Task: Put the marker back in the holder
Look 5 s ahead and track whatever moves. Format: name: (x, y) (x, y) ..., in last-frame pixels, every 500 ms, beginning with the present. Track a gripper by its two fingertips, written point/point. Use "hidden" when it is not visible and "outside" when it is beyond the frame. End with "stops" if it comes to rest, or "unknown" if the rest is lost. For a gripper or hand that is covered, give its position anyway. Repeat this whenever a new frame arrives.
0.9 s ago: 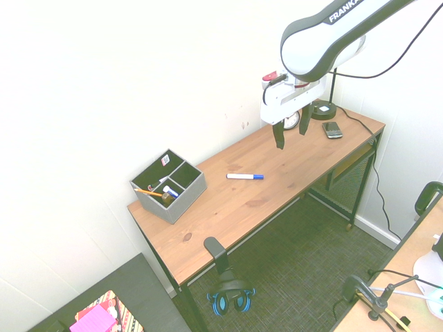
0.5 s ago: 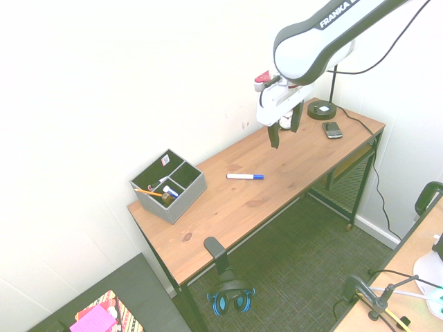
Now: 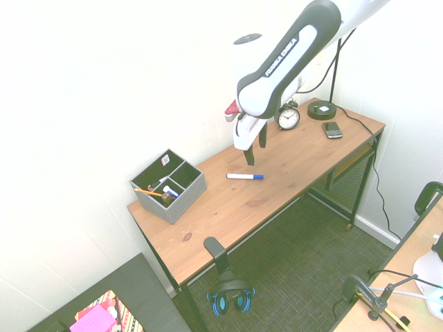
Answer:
white marker with blue cap: (245, 176) (245, 176) (245, 176) (245, 177) (246, 178) (240, 171) (219, 159) (188, 164) (184, 158) (180, 157) (181, 160)
robot gripper: (251, 165)/(262, 147) (236, 180)/(245, 162) (227, 186)/(236, 170) (225, 184)/(231, 173) (229, 180)/(232, 173) (223, 171)/(226, 167) (200, 156)/(204, 152) (174, 156)/(178, 151) (172, 146)/(177, 142) (169, 144)/(175, 141) (169, 148)/(177, 144)

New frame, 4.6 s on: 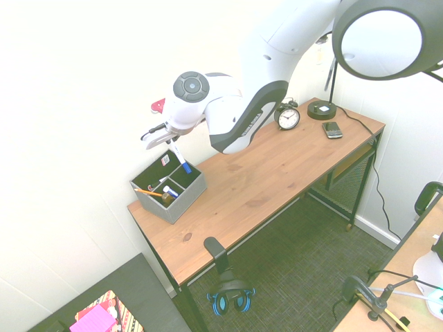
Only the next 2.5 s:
white marker with blue cap: (179, 157) (181, 161) (183, 165) (184, 168) (186, 170) (187, 172)
robot gripper: (168, 144)/(174, 140) (169, 149)/(178, 144) (170, 155)/(181, 148) (171, 159)/(186, 151) (188, 152)/(207, 141) (204, 145)/(226, 131)

